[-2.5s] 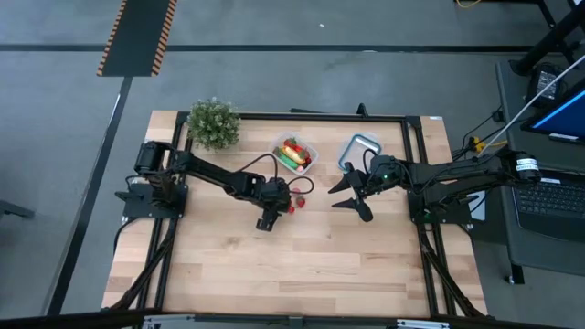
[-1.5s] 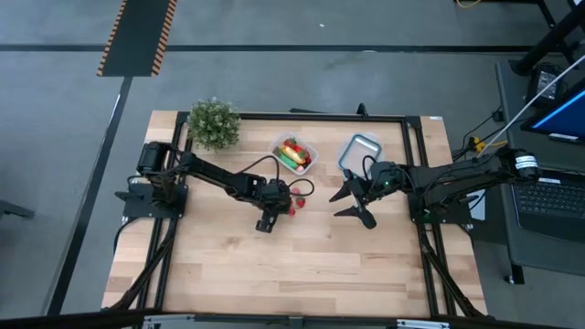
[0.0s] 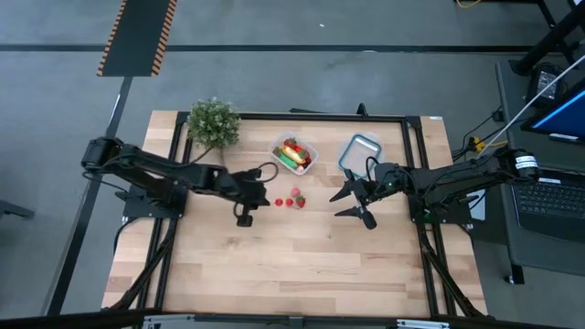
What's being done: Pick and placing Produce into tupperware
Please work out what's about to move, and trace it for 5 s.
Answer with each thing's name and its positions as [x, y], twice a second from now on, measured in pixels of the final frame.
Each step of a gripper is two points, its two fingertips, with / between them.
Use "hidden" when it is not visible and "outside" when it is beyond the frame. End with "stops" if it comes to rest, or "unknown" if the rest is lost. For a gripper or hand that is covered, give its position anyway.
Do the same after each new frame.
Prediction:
red cherry tomato: [279, 202] [277, 207] [274, 201] [278, 183] [284, 170] [285, 157] [284, 145] stops
robot's left gripper: [269, 204]/[269, 204] [271, 210]/[271, 210] [270, 210]/[270, 210] [272, 188]/[272, 188] [272, 175]/[272, 175] [286, 161]/[286, 161] [282, 147]/[282, 147] [276, 146]/[276, 146] stops

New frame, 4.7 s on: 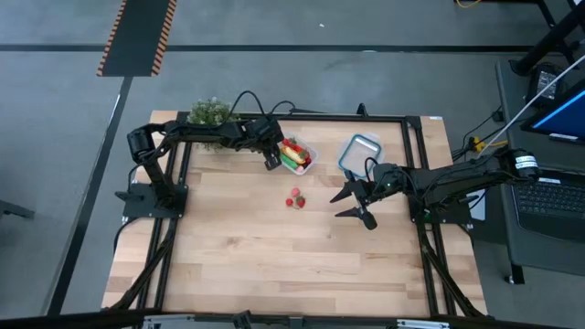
robot's left gripper: [277, 147]/[277, 147] [276, 145]/[277, 148] [282, 142]/[283, 146] [288, 166]/[288, 167] [287, 195]/[287, 196] [288, 193]/[287, 198] [288, 197]/[285, 207] stops

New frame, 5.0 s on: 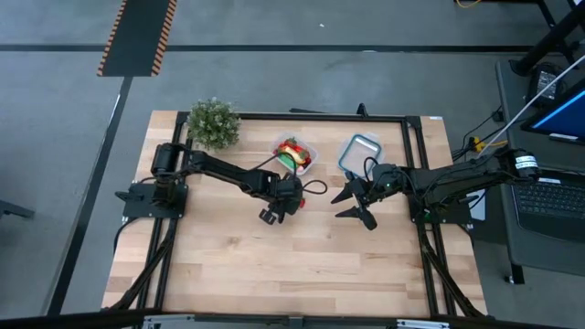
small red fruit: hidden hidden hidden hidden hidden [279, 189] [280, 198] [279, 186] [279, 177] [278, 166] [282, 152]
robot's left gripper: [290, 199]/[286, 206] [293, 200]/[288, 207] [290, 202]/[287, 205] [288, 201]/[286, 205] [285, 192]/[283, 197] [281, 188]/[280, 193] [283, 197]/[281, 202] [281, 185]/[280, 190] [281, 172]/[281, 177] [279, 166]/[280, 171] [283, 149]/[285, 153]

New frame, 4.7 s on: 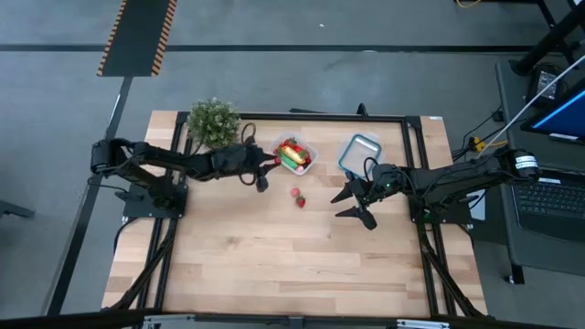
small red fruit: [278, 161] [284, 146] hidden hidden hidden hidden hidden hidden hidden [282, 143] [282, 143]
robot's left gripper: [278, 159]/[280, 164] [285, 145]/[287, 149] [284, 139]/[286, 143] [282, 139]/[284, 143] [282, 141]/[284, 144] [283, 141]/[284, 145] [283, 140]/[287, 149] [284, 152]/[286, 161] [274, 165]/[276, 175] [262, 175]/[263, 185] [256, 181]/[256, 191]
robot's right gripper: [335, 215]/[331, 203] [336, 216]/[331, 203] [336, 216]/[332, 203] [336, 216]/[332, 203] [336, 216]/[332, 203] [336, 216]/[332, 203] [336, 216]/[332, 204] [335, 214]/[331, 202] [327, 204]/[326, 191] [312, 209]/[311, 196] [304, 213]/[304, 200]

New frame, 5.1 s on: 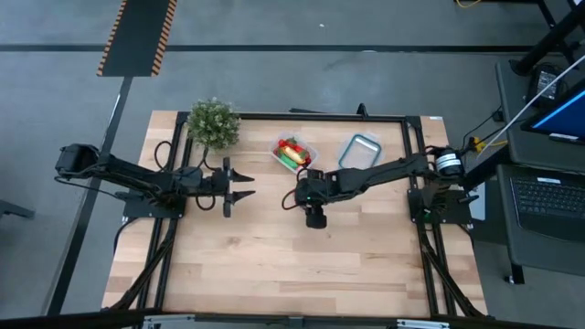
strawberry with green top: hidden [301, 201] [301, 201] [301, 201] hidden hidden hidden hidden hidden hidden [330, 189]
robot's right gripper: [304, 209]/[304, 197] [302, 205]/[303, 192] [299, 207]/[301, 195] [301, 209]/[302, 197] [298, 209]/[300, 197] [299, 207]/[300, 200] [299, 207]/[301, 200] [300, 196]/[301, 189] [305, 195]/[306, 187] [314, 189]/[316, 181] [327, 193]/[328, 185]

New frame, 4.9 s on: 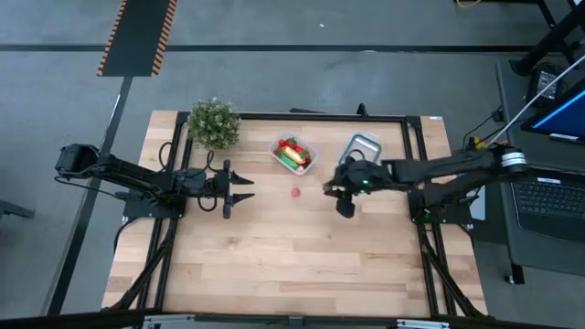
strawberry with green top: [327, 187] [339, 196] [342, 196] [340, 189] [338, 182] [320, 173] [305, 164] hidden hidden hidden hidden
robot's right gripper: [325, 192]/[326, 185] [337, 201]/[336, 193] [343, 205]/[341, 197] [341, 187]/[342, 180] [336, 187]/[338, 179] [319, 179]/[320, 172] [302, 170]/[303, 163] [297, 165]/[298, 159] [298, 167]/[299, 162] [296, 169]/[298, 159] [294, 163]/[296, 153]

